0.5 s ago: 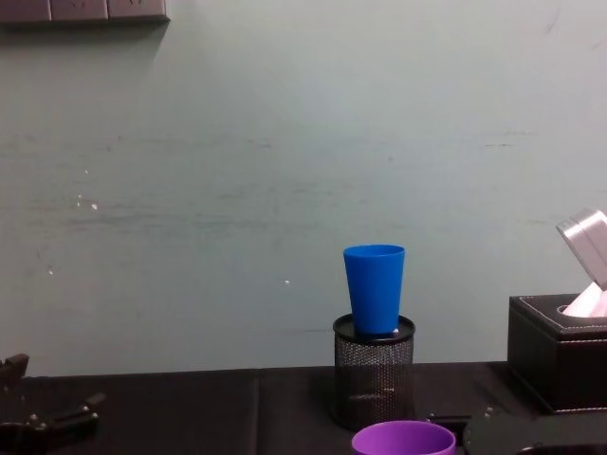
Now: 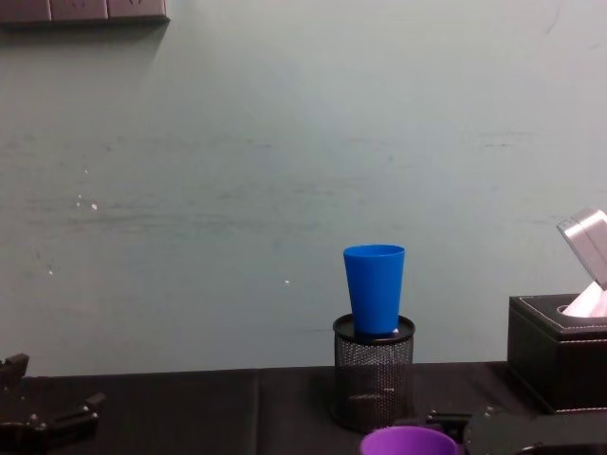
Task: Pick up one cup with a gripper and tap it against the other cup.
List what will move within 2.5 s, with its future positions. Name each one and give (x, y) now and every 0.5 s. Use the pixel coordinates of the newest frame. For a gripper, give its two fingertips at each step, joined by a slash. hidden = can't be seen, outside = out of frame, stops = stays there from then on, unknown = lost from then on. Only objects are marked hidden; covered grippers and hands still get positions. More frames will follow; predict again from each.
robot's right gripper: outside/(394, 434) outside/(396, 430) outside/(395, 408) (429, 387)/(469, 335) (487, 390)/(541, 344) (487, 393)/(540, 348)

